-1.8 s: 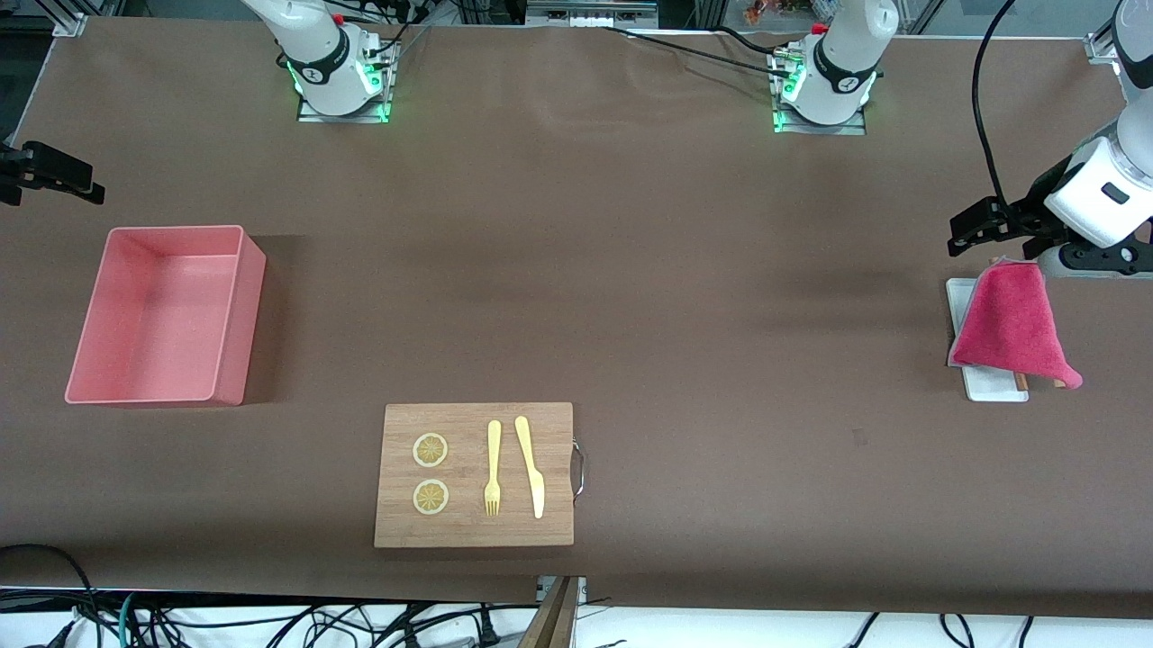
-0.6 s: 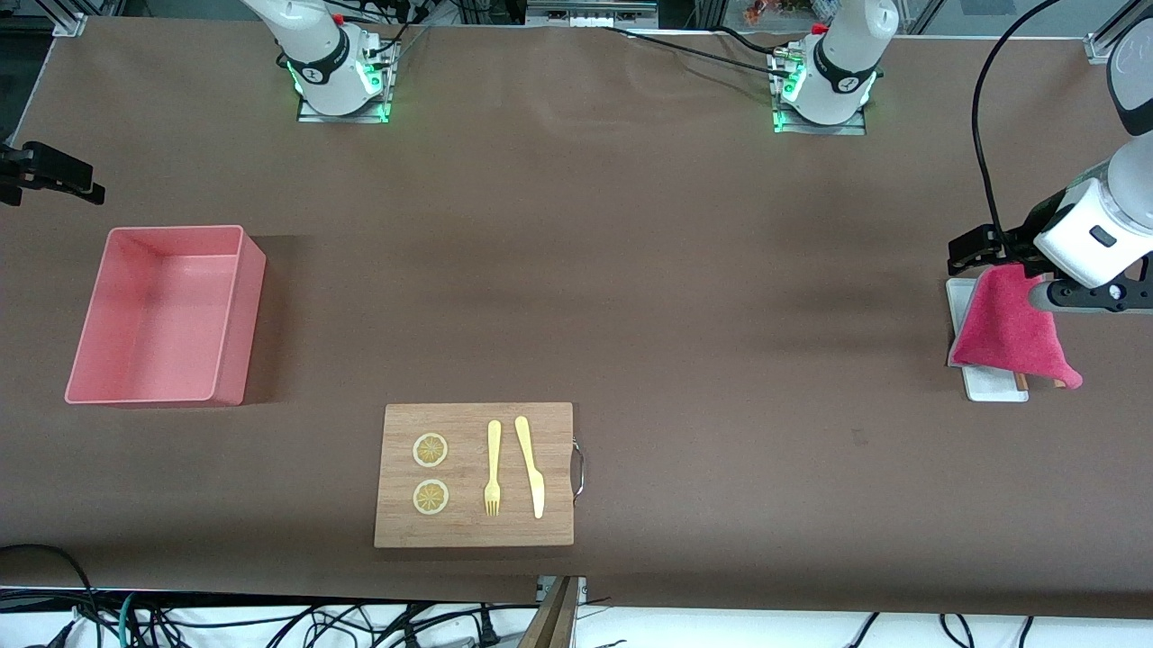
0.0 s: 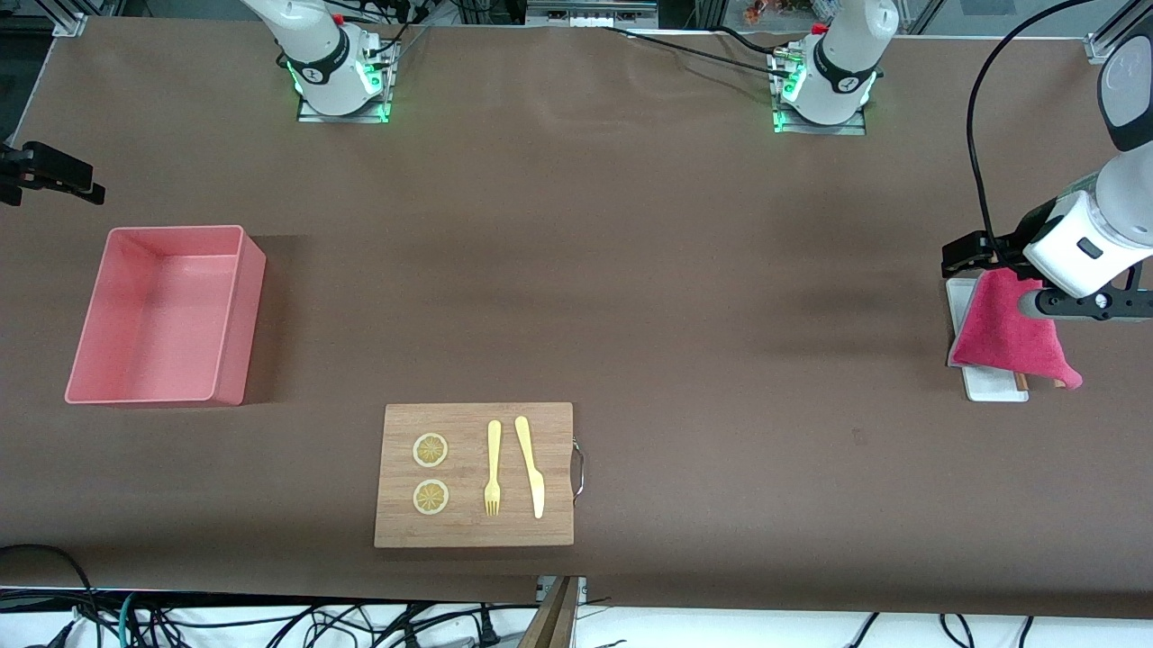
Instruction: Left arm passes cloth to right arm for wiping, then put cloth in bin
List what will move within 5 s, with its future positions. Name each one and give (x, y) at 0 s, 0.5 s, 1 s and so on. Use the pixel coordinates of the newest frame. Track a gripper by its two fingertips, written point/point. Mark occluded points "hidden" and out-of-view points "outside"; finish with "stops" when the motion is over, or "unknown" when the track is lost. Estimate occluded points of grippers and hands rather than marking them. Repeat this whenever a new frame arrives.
pink cloth: (1012, 328) (1012, 328) (1012, 328) (1012, 328) (1012, 328) (1012, 328) (1012, 328) (1007, 326) (998, 323) (988, 320) (901, 317)
robot's left gripper: (946, 270)/(1015, 272) (947, 270)/(1016, 272) (969, 264)/(1043, 269) (994, 224)/(1056, 247) (999, 218)/(1042, 258) (997, 235)/(1023, 280) (992, 245)/(1011, 286) (1002, 264)/(1006, 272) (1037, 266)/(1037, 267) (1052, 275)/(1053, 276) (943, 287)/(944, 288)
robot's right gripper: (22, 198)/(99, 197) (21, 198)/(99, 197) (21, 198)/(98, 198) (21, 200)/(98, 199) (20, 201)/(98, 200) (23, 203)/(100, 203) (34, 217)/(110, 215) (74, 237)/(148, 233) (94, 248)/(166, 242) (177, 272)/(242, 274) (269, 280)/(326, 294)

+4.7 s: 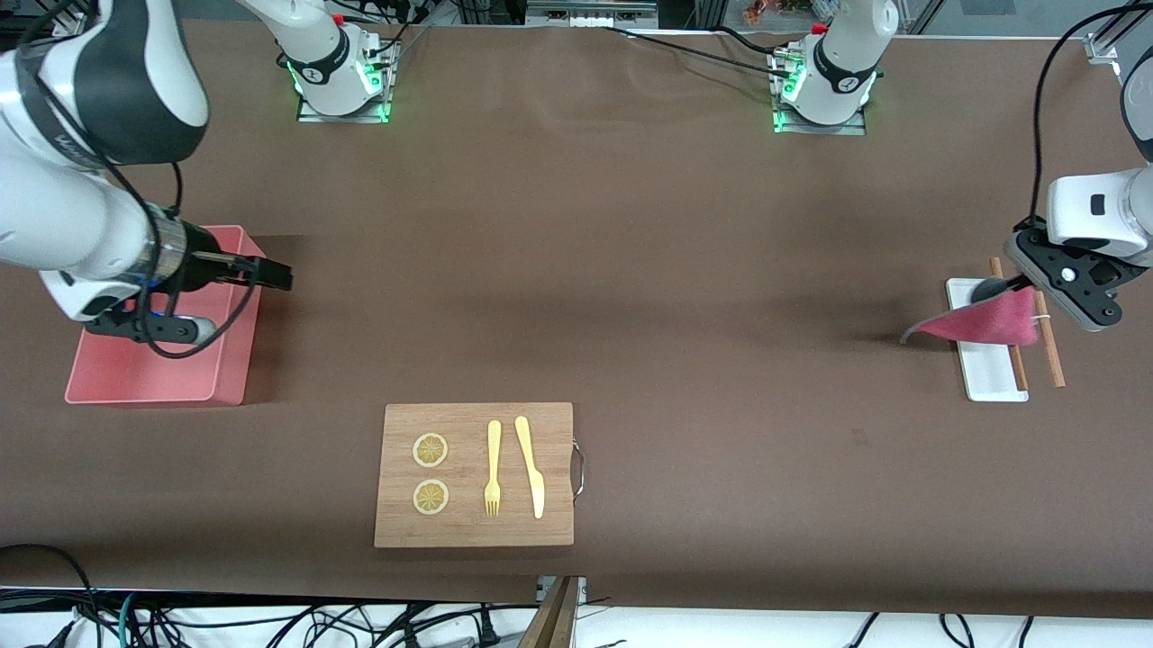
pink cloth: (984, 319) (825, 315) (707, 311) (652, 306) (632, 295) (613, 283) (595, 272) stops
robot's left gripper: (1012, 284)/(1013, 285) (867, 277)/(868, 278) (736, 267)/(737, 268) (659, 241)/(660, 242) (620, 218)/(621, 219) stops
robot's right gripper: (227, 277)/(288, 284) (307, 283)/(360, 304) (415, 292)/(460, 323) (466, 306)/(506, 339) (513, 302)/(550, 336) (520, 290)/(558, 323) (524, 255)/(562, 292) (528, 230)/(565, 268) (541, 226)/(576, 266) (535, 232)/(569, 274) (544, 257)/(570, 301)

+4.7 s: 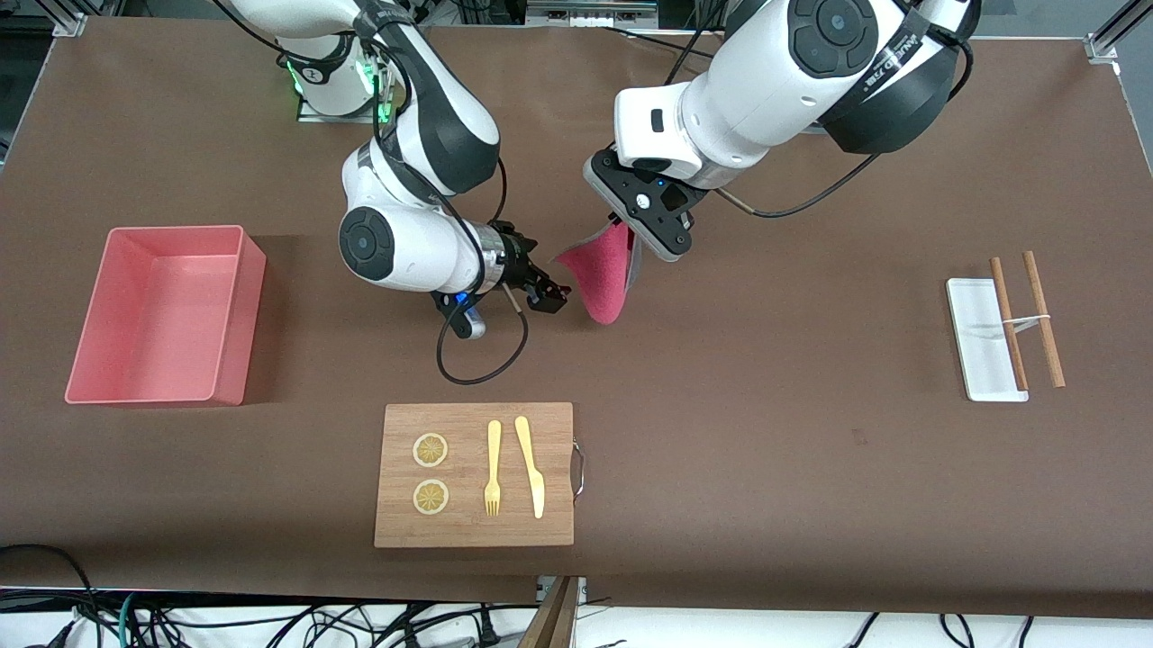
pink cloth: (600, 272) (600, 272) (601, 273) (603, 272) (598, 279) (569, 299) (515, 308) (491, 300) (419, 304) (352, 311) (365, 317)
robot's left gripper: (616, 215)/(617, 216) (616, 215)/(617, 216) (616, 215)/(617, 216) (616, 215)/(617, 216) (616, 215)/(617, 216) (601, 199)/(622, 222) (601, 188)/(652, 238) (730, 226)/(795, 263) (851, 251)/(921, 273) (857, 256)/(930, 275) (932, 256)/(1009, 263)
robot's right gripper: (534, 248)/(565, 291) (549, 254)/(574, 300) (556, 247)/(574, 289) (570, 257)/(578, 279) (569, 273)/(570, 274) (542, 279)/(542, 279) (493, 261)/(494, 261) (440, 270)/(441, 271) (327, 301)/(328, 301) (255, 318)/(256, 318) (331, 340)/(332, 340)

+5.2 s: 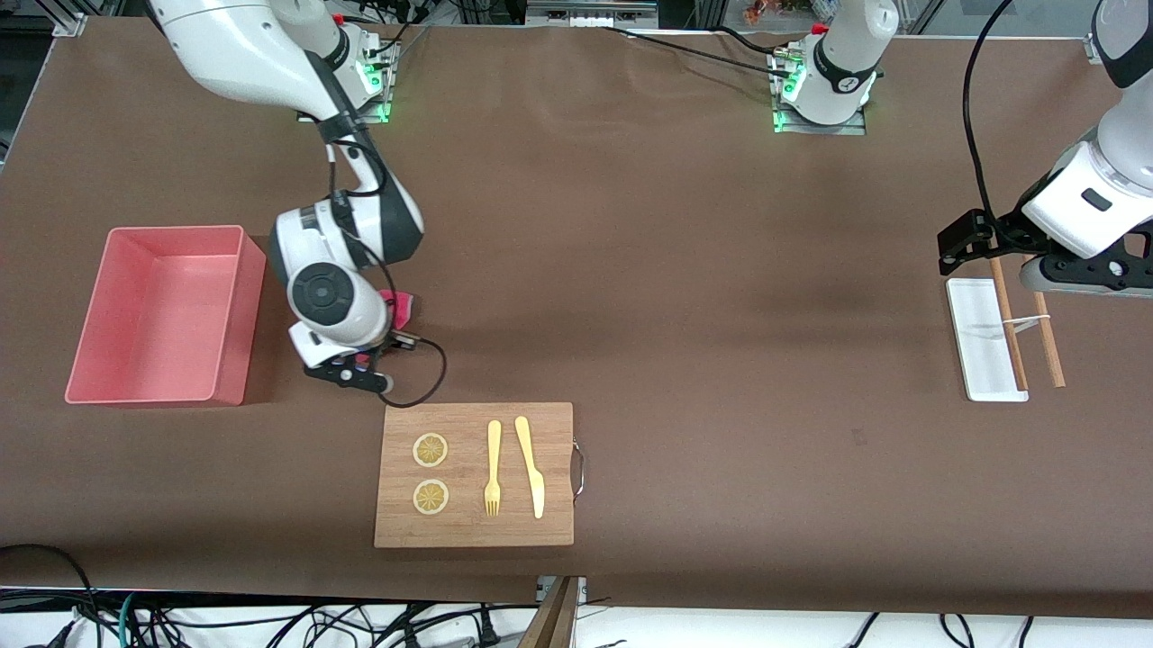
pink cloth: (384, 315) (414, 346) (499, 349) (539, 336) (510, 329) (460, 329) (396, 329) (351, 327) (266, 306) (182, 285) (126, 285)
robot's left gripper: (944, 267)/(1020, 272) (940, 253)/(1017, 259) (941, 254)/(1018, 259) (945, 256)/(1020, 261) (942, 256)/(1018, 261) (941, 257)/(1017, 261) (942, 248)/(1019, 254) (943, 235)/(1017, 239) (931, 232)/(1003, 237) (926, 228)/(1002, 236) (917, 228)/(993, 237)
robot's right gripper: (381, 342)/(382, 342) (470, 351)/(471, 351) (543, 346)/(543, 347) (549, 329)/(550, 330) (484, 312)/(485, 312) (393, 324)/(393, 324) (322, 329)/(323, 329) (277, 321)/(278, 322) (208, 286)/(209, 286) (82, 239)/(84, 239) (42, 239)/(43, 239)

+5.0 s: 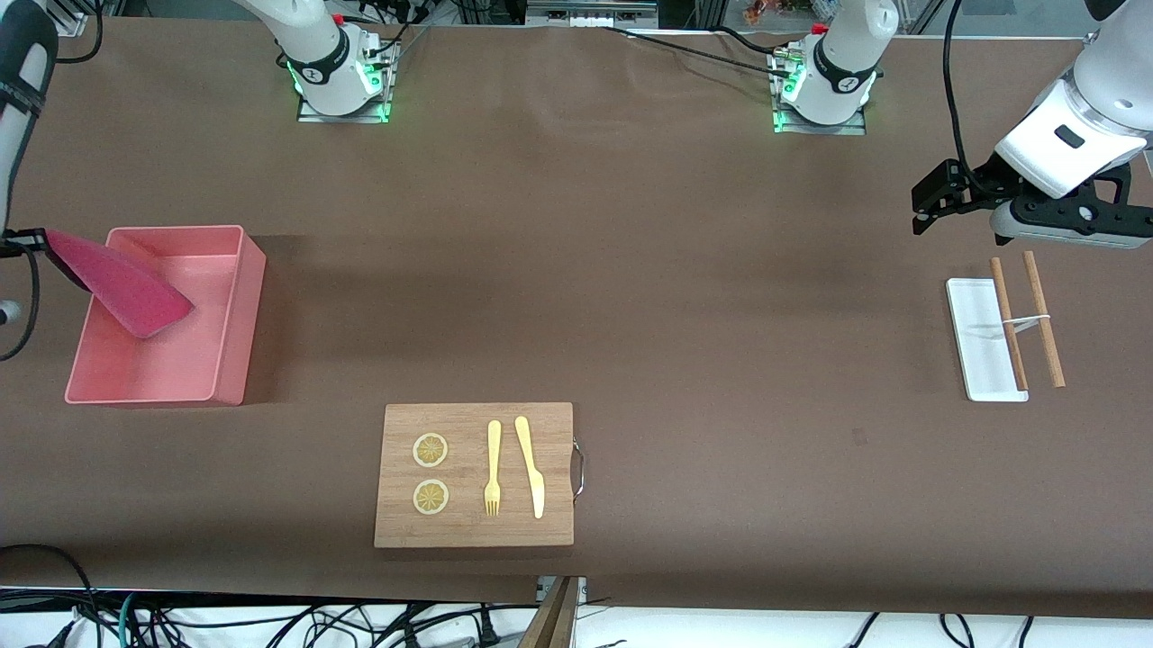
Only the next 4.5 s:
pink cloth: (126, 286) (177, 304) (187, 312) stops
robot's left gripper: (917, 228)/(993, 237) (918, 228)/(994, 237) (917, 227)/(993, 237) (917, 228)/(992, 237) (916, 228)/(992, 237) (915, 228)/(991, 237) (917, 227)/(993, 236) (950, 234)/(1025, 238) (946, 245)/(1020, 249) (951, 263)/(1024, 266)
robot's right gripper: (43, 240)/(44, 240) (105, 281)/(106, 281) (160, 308)/(160, 308) (190, 321)/(191, 321) (162, 332)/(193, 328) (77, 301)/(139, 287) (26, 266)/(104, 244) (41, 213)/(118, 202) (38, 205)/(114, 201) (51, 201)/(126, 199)

